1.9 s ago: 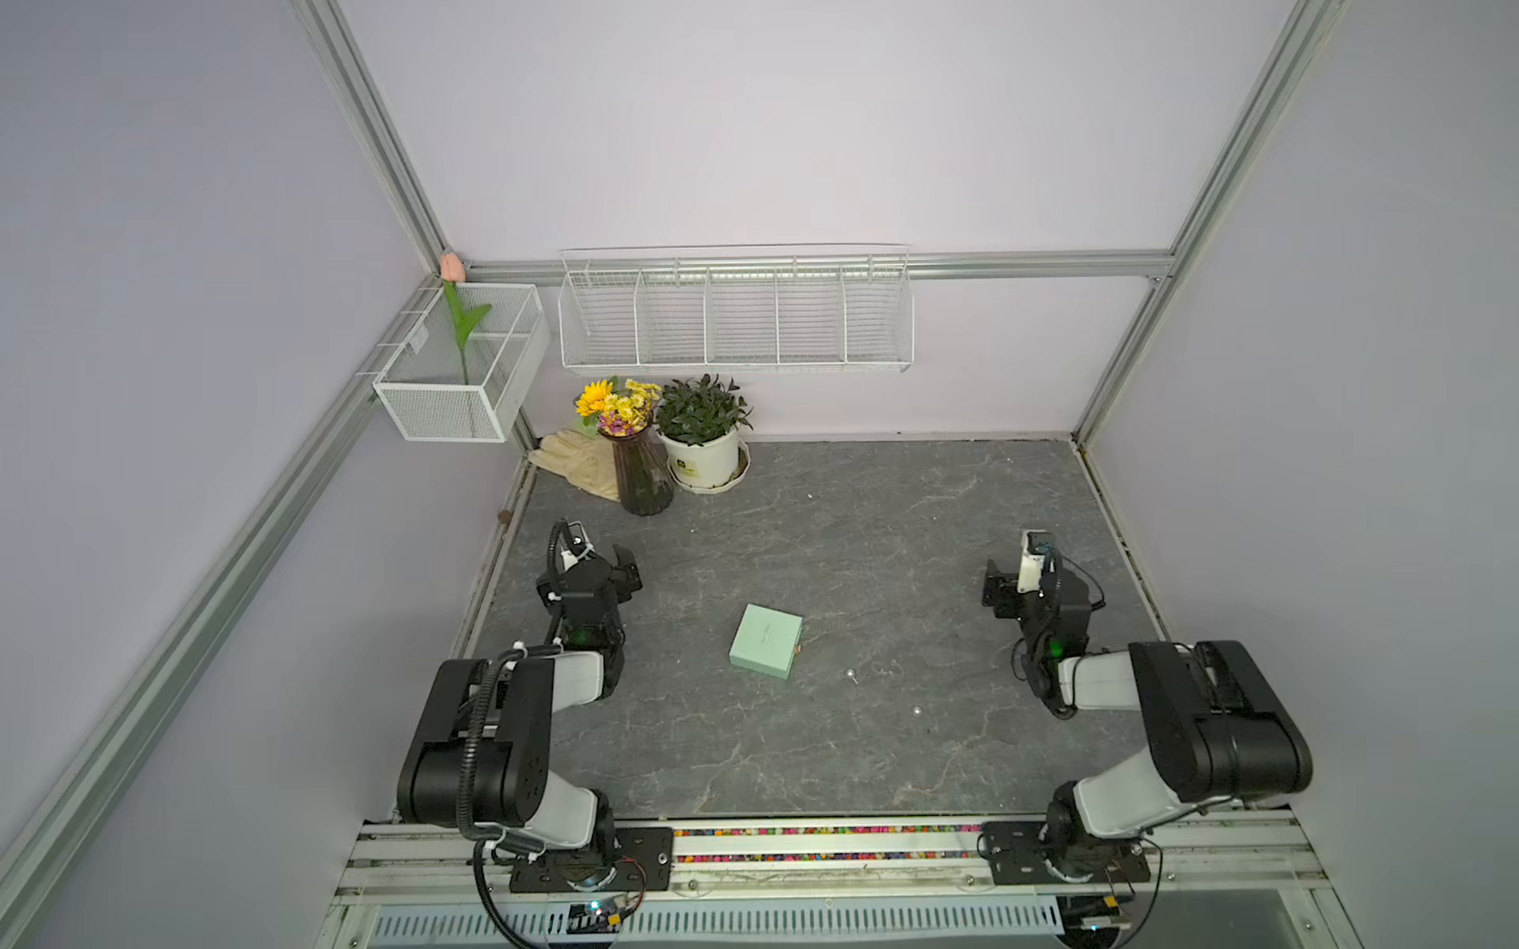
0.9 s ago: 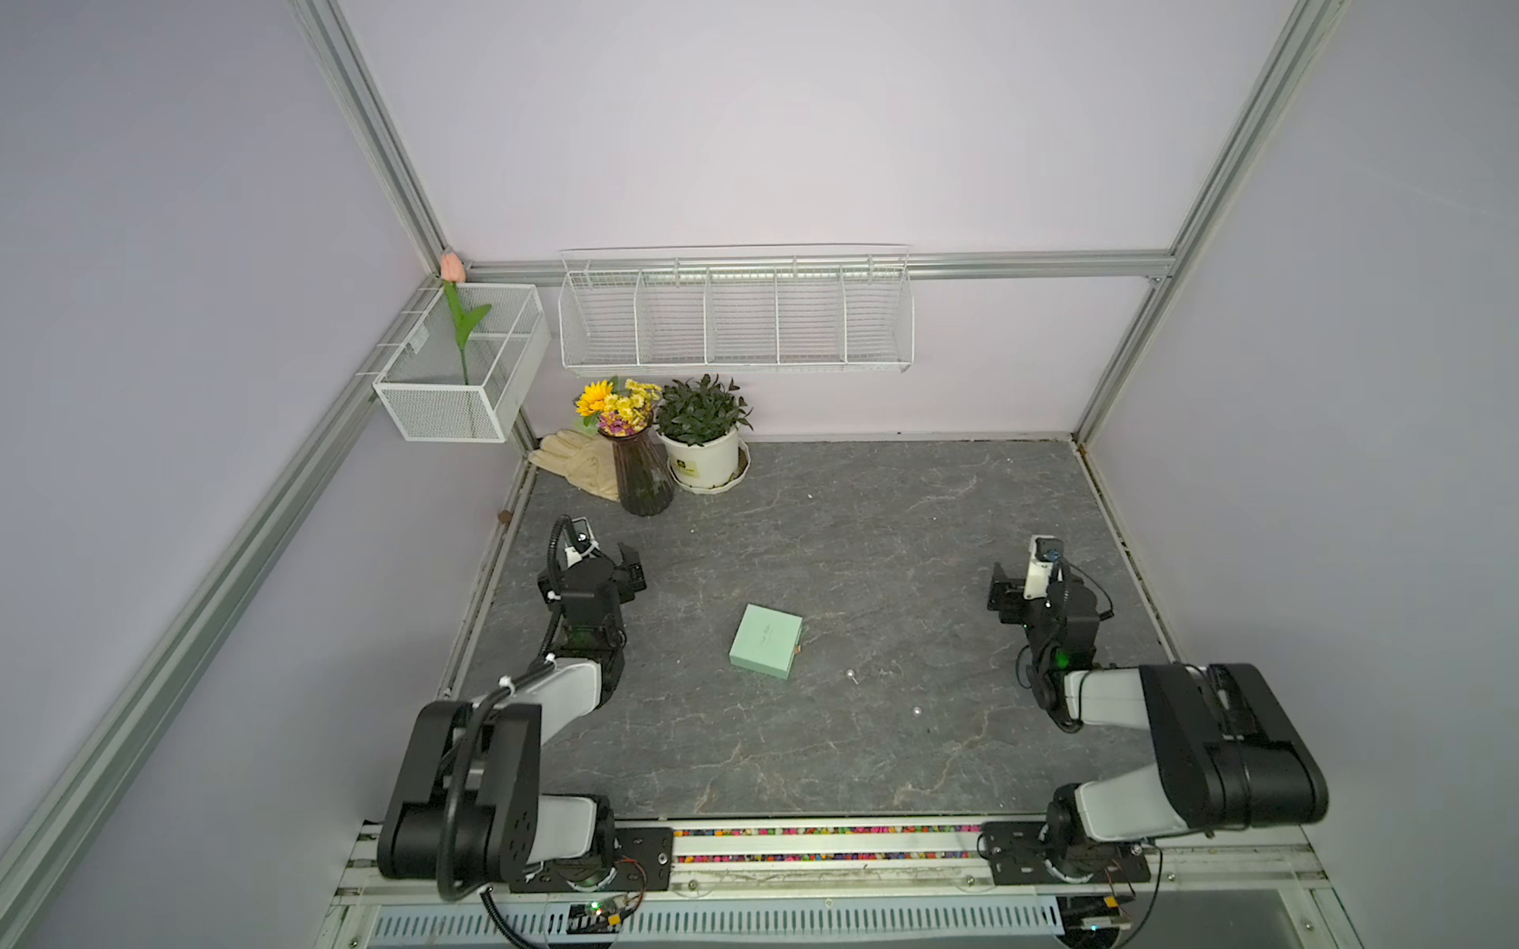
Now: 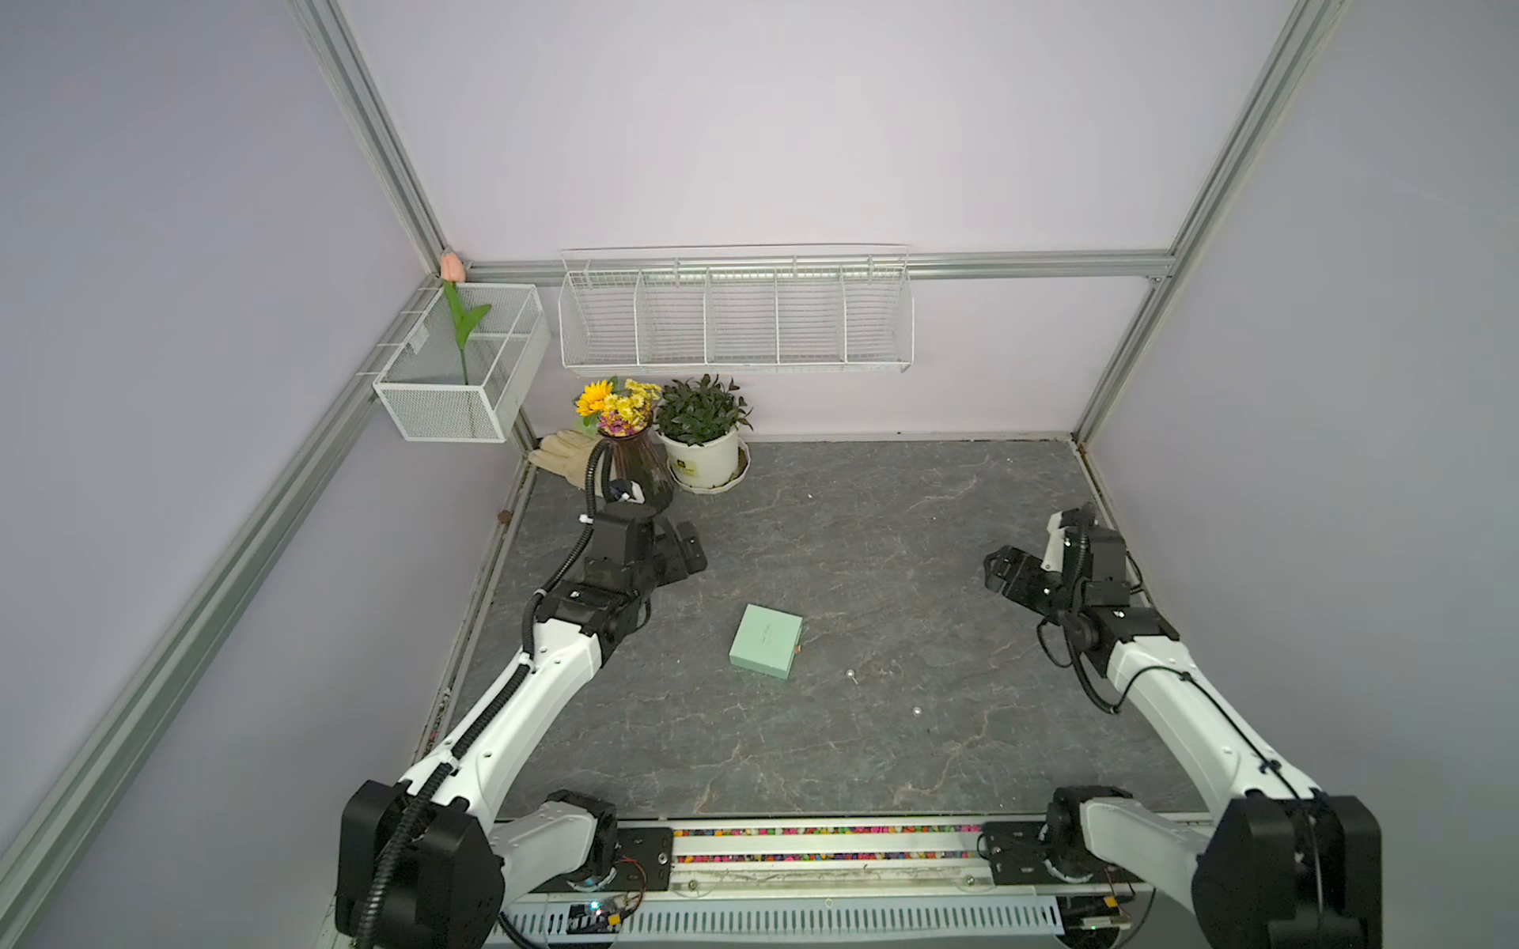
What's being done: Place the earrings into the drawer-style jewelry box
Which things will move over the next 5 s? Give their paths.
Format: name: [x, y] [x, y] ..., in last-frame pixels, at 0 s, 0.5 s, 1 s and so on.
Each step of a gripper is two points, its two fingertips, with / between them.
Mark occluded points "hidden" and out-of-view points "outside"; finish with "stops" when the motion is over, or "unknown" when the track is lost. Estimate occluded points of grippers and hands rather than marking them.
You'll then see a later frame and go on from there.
left gripper: [691, 524]/[705, 565] [728, 568]/[738, 600] [742, 595]/[748, 624] [743, 606]/[748, 636] stops
right gripper: [987, 584]/[992, 555] [893, 625]/[898, 603] [831, 653]/[836, 634] [804, 654]/[810, 635] [800, 650]/[804, 633] [794, 646]/[799, 632] stops

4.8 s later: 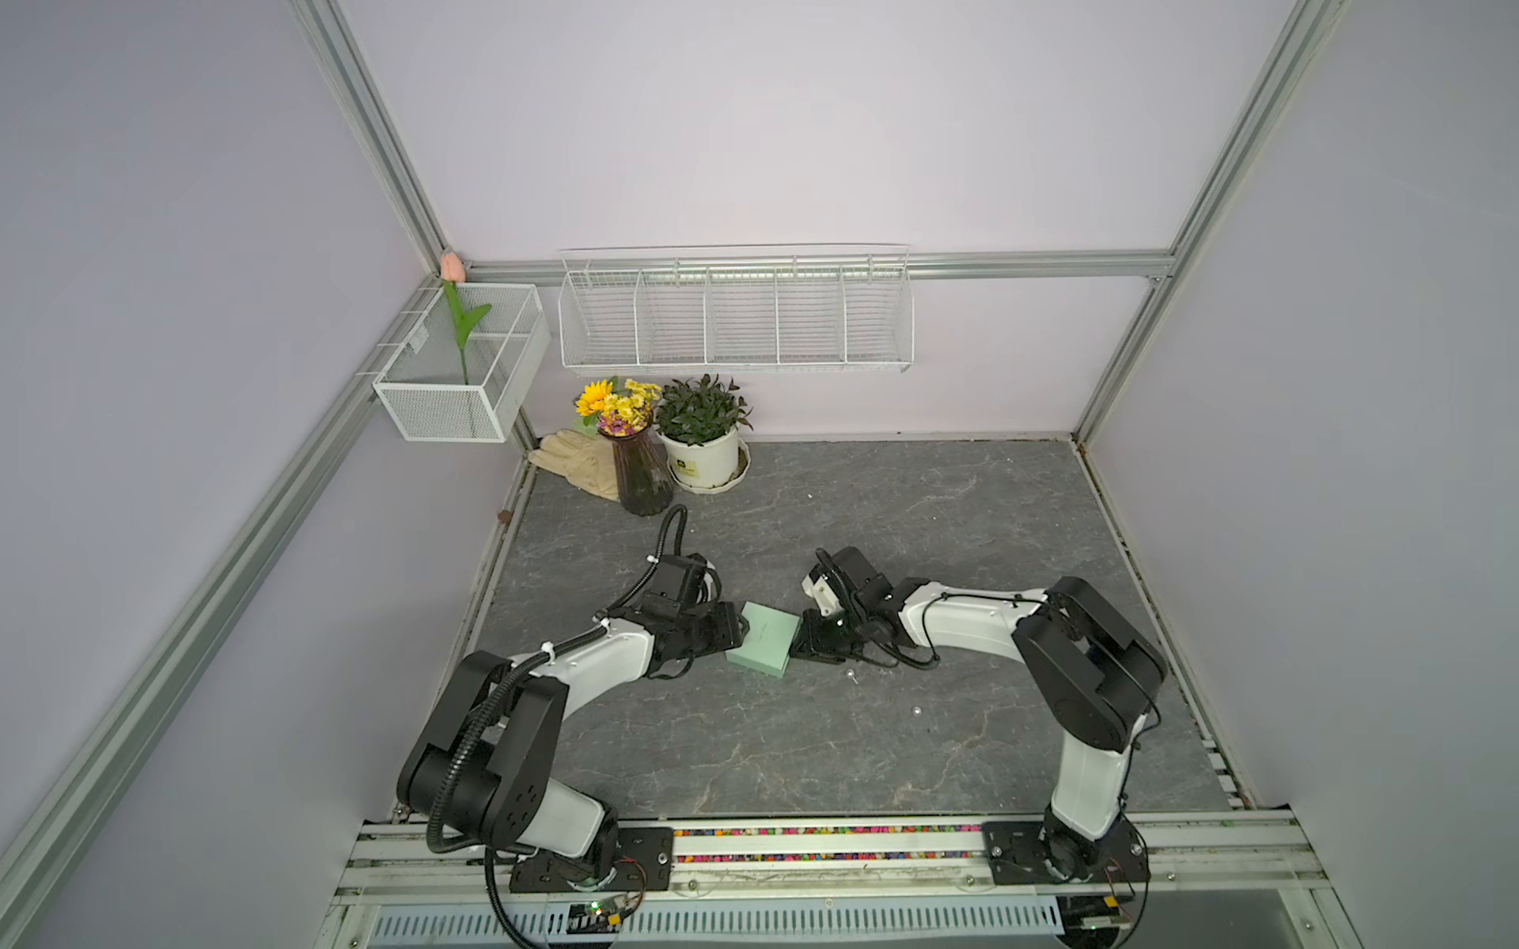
left gripper: [741, 610]/[745, 638] [741, 609]/[745, 638] [741, 608]/[745, 638] [739, 607]/[742, 638] [737, 605]/[739, 638] [736, 605]/[738, 638] [736, 605]/[738, 638] [734, 606]/[736, 639] [719, 605]/[721, 637] [694, 608]/[700, 639] [681, 614]/[691, 645]
right gripper: [790, 648]/[793, 643] [796, 648]/[799, 643] [802, 648]/[805, 643] [814, 647]/[816, 642] [829, 646]/[830, 641] [839, 645]/[839, 641] [840, 649]/[841, 642] [848, 661]/[849, 648] [856, 672]/[850, 659] [849, 675]/[839, 664] [846, 676]/[836, 667]

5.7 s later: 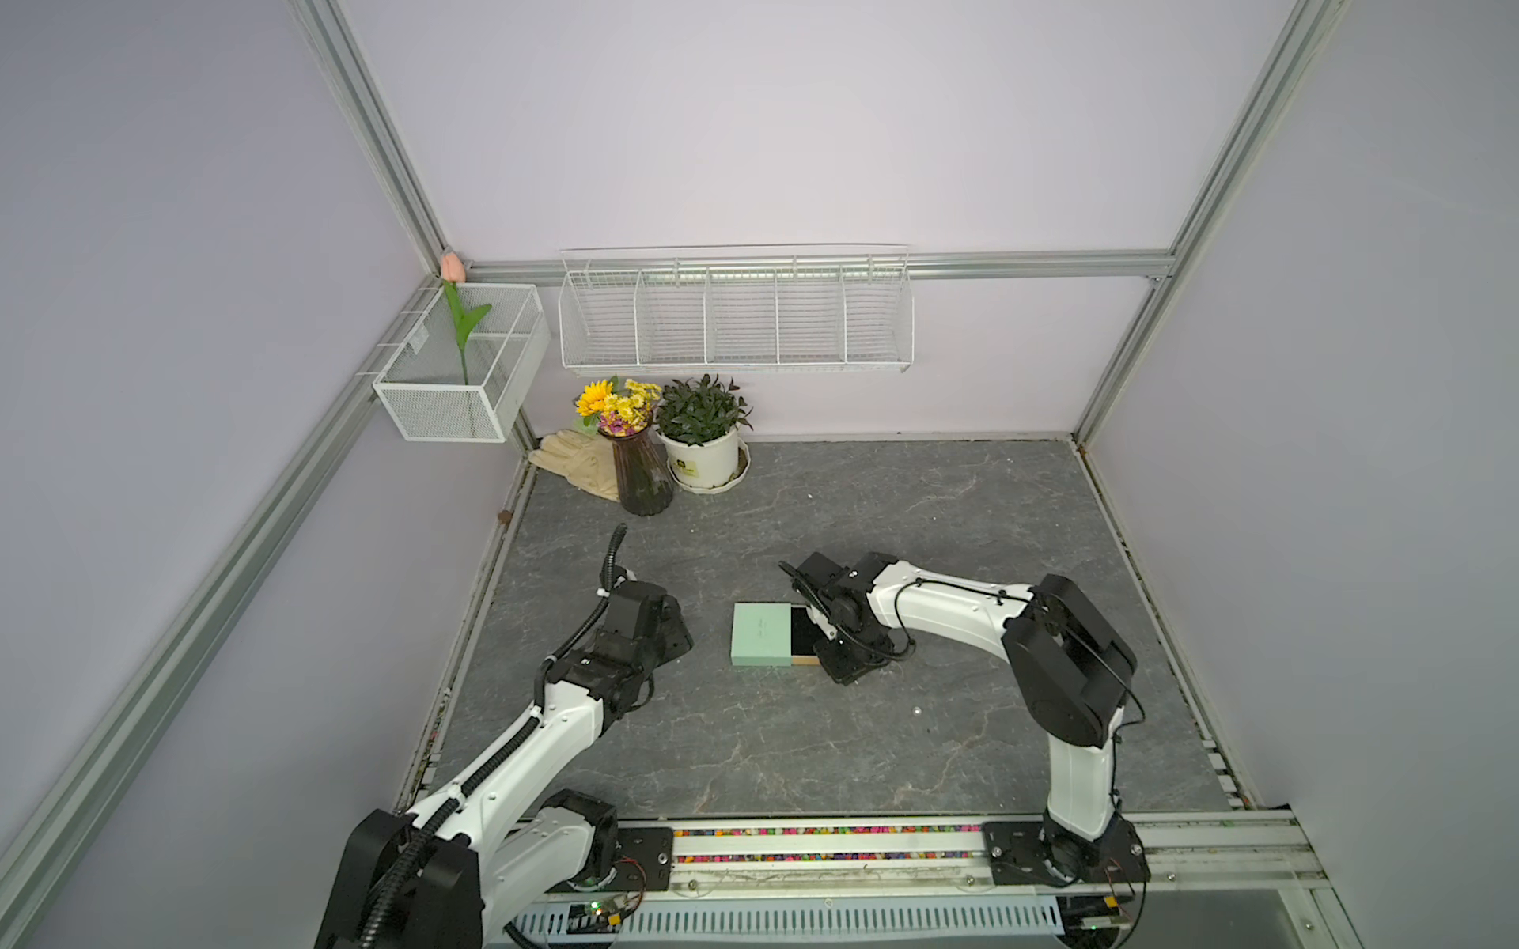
left gripper: [681, 614]/[691, 645] [681, 614]/[691, 645] [681, 614]/[691, 645] [681, 614]/[691, 645] [691, 611]/[697, 644] [708, 599]/[711, 632] [718, 595]/[720, 629] [721, 597]/[723, 633] stops
right gripper: [847, 681]/[838, 674] [847, 681]/[839, 675] [846, 681]/[842, 678] [845, 681]/[843, 679] [856, 679]/[854, 677] [843, 653]/[841, 649] [819, 626]/[818, 622] [810, 618]/[810, 613] stops

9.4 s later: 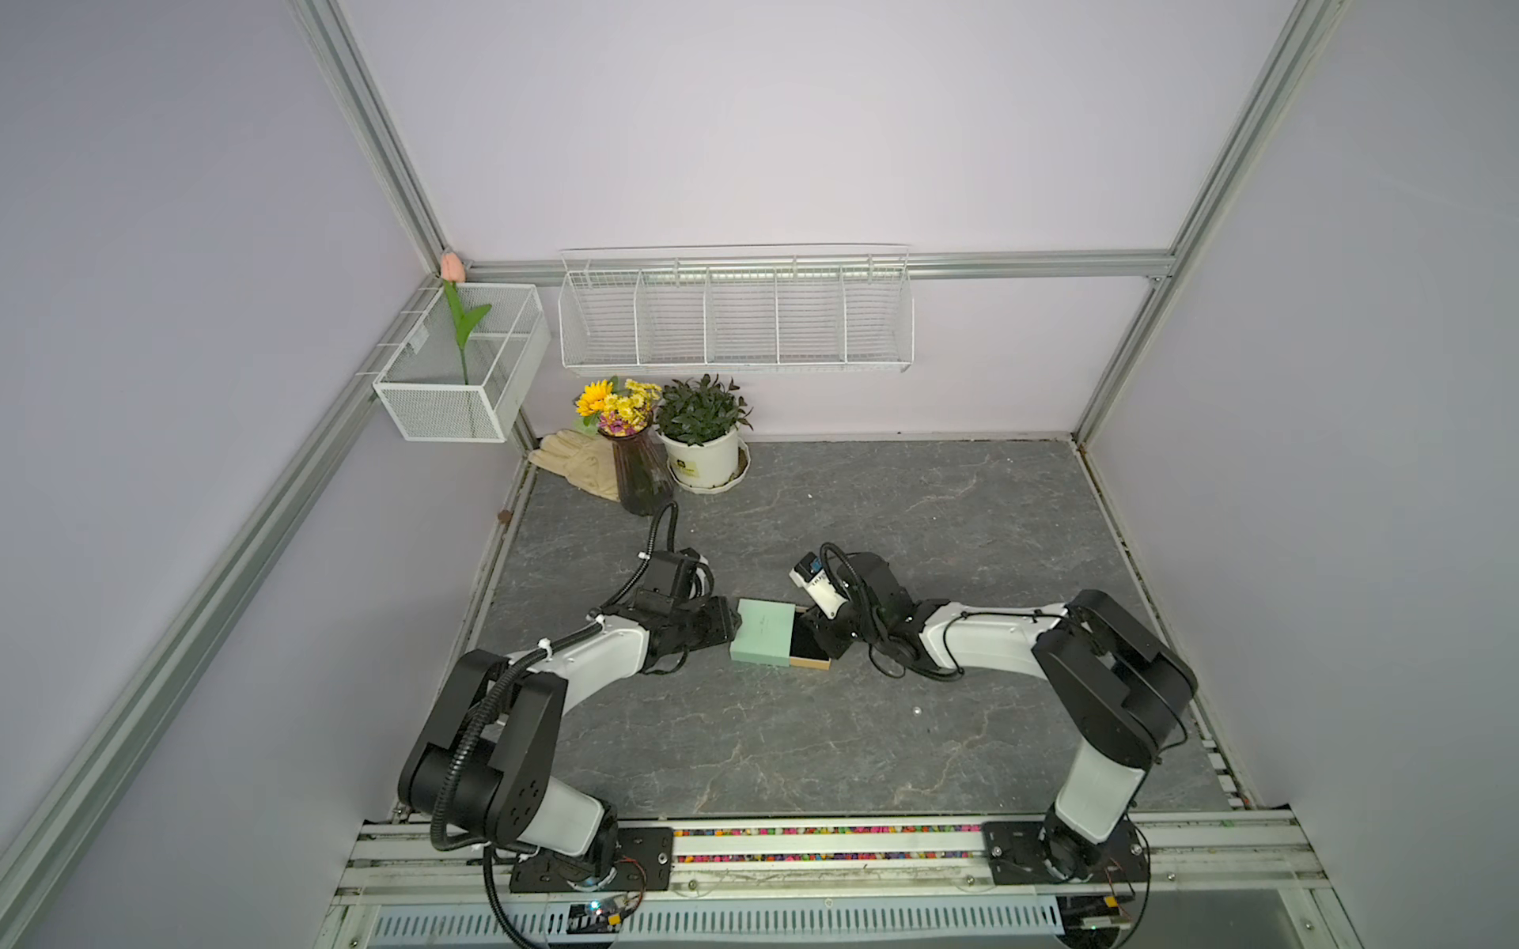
left gripper: [731, 603]/[733, 636] [731, 603]/[733, 636] [731, 603]/[733, 636] [731, 603]/[733, 636] [731, 603]/[733, 636] [731, 603]/[733, 636] [731, 602]/[733, 635] [726, 592]/[729, 625] [769, 584]/[767, 618] [802, 581]/[797, 617] [756, 578]/[754, 612]
right gripper: [802, 619]/[802, 614] [802, 619]/[802, 614] [802, 619]/[802, 614] [802, 620]/[802, 616] [802, 623]/[803, 617] [802, 627]/[807, 618] [805, 631]/[812, 619] [826, 629]/[833, 617] [891, 676]/[887, 662] [926, 716]/[914, 702] [918, 715]/[906, 704]

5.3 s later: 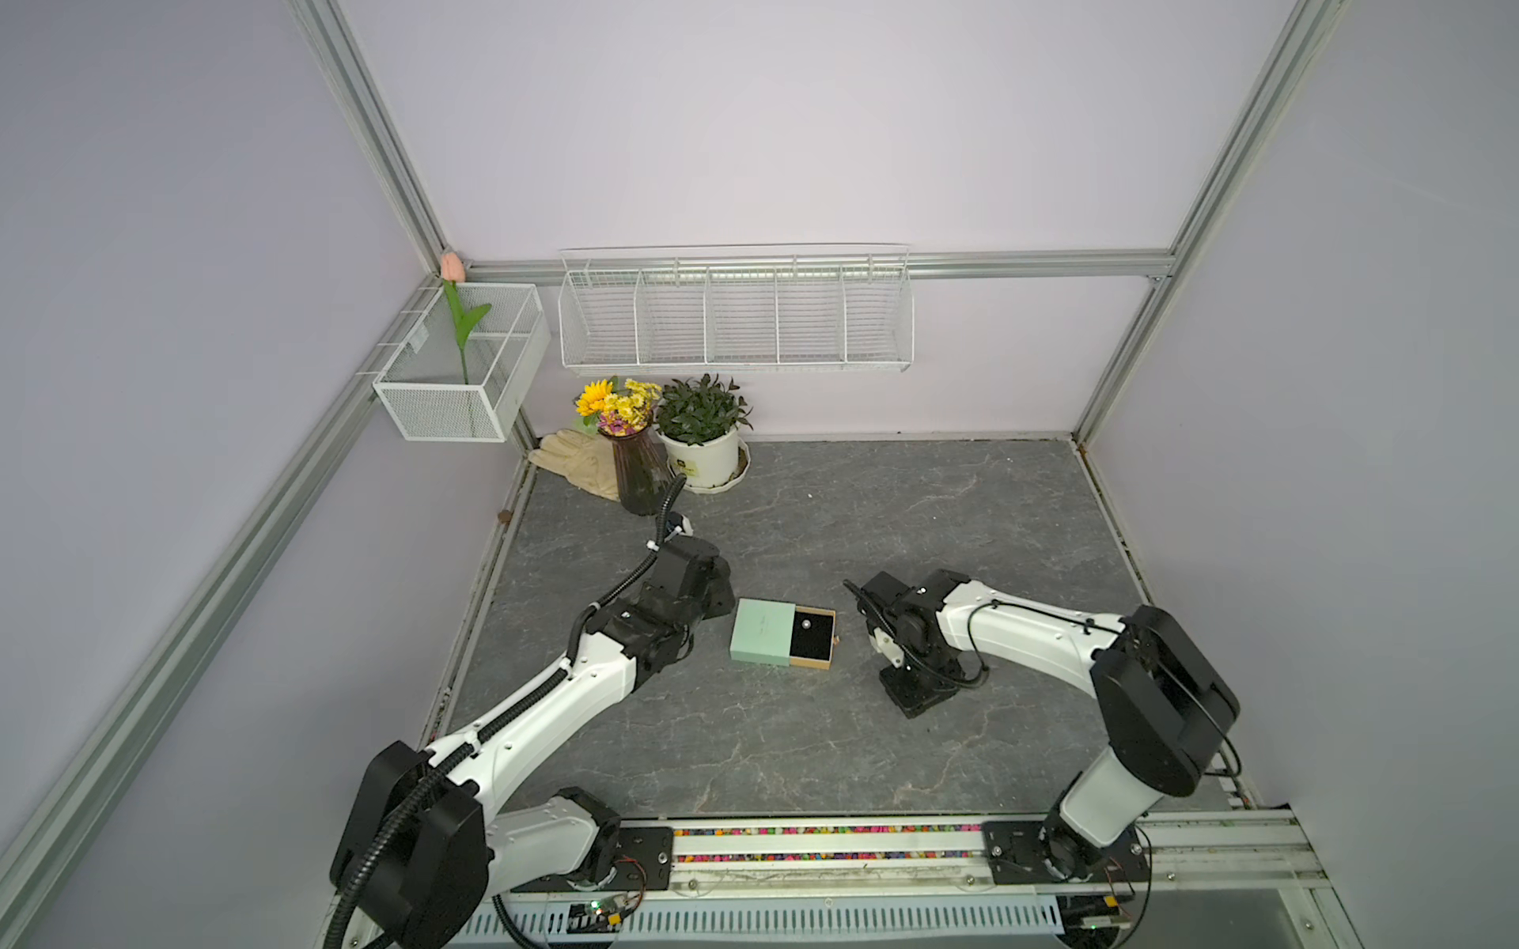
left gripper: [729, 577]/[729, 610] [729, 577]/[729, 610] [729, 577]/[729, 610] [722, 577]/[724, 610] [712, 578]/[715, 612] [703, 581]/[705, 614] [703, 581]/[705, 614] [703, 581]/[705, 614] [703, 581]/[705, 614] [665, 595]/[674, 629] [665, 603]/[672, 636]
right gripper: [914, 714]/[902, 705] [911, 716]/[902, 709] [911, 716]/[904, 712] [902, 715]/[893, 709] [884, 719]/[873, 711] [864, 726]/[852, 716] [864, 726]/[852, 716] [874, 727]/[862, 717] [876, 721]/[864, 709] [864, 714]/[852, 705] [857, 726]/[845, 716]

